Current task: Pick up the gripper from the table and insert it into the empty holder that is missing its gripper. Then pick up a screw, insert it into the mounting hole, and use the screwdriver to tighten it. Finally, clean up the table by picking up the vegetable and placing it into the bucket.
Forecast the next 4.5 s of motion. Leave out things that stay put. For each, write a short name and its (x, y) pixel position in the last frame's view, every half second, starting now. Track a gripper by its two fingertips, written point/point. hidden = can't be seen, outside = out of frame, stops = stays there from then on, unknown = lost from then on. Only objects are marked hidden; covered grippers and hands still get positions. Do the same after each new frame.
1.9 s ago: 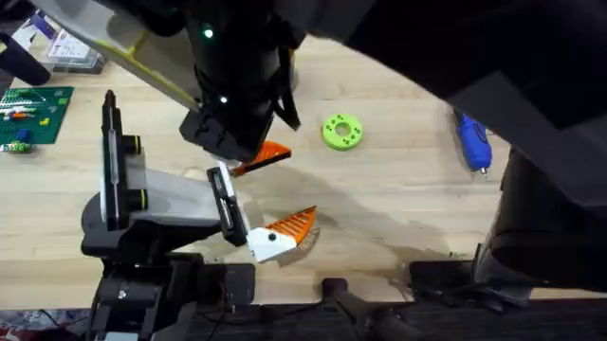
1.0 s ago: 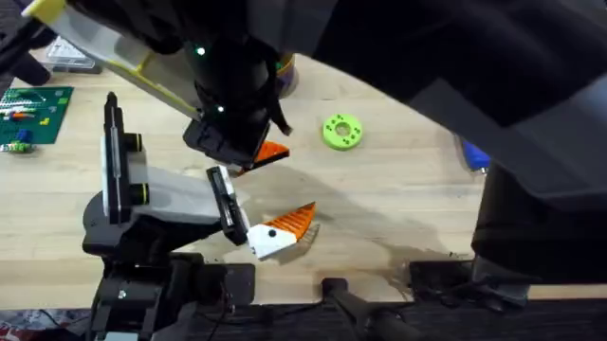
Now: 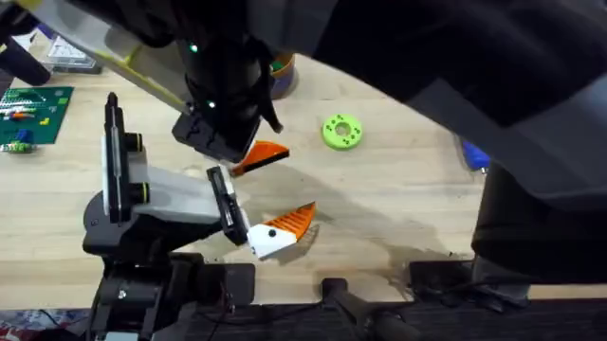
right gripper: (231, 148)/(239, 152) (232, 146)/(240, 150) (233, 145)/(240, 149) (233, 144)/(241, 148) (234, 147)/(241, 150) (234, 149)/(242, 153) (234, 150)/(241, 153) (227, 145)/(237, 150) (216, 138)/(230, 144) (208, 132)/(224, 139)

